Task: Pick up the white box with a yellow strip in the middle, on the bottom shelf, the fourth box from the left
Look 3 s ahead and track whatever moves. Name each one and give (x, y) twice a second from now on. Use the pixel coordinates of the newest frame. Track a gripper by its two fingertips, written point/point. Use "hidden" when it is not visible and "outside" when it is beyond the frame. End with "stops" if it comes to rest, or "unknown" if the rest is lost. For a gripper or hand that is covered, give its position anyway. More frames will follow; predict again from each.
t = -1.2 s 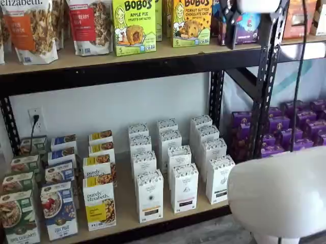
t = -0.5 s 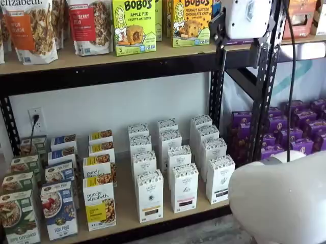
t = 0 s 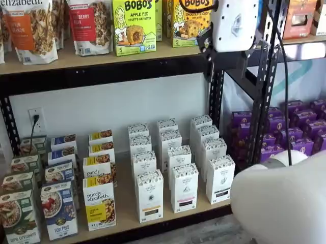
gripper: (209, 77)/(239, 74) (199, 93)/(227, 88) (190, 111)/(217, 103) (177, 126)/(203, 121) (169, 143)/(193, 137) (162, 157)/(185, 151) (154, 169)/(176, 164)

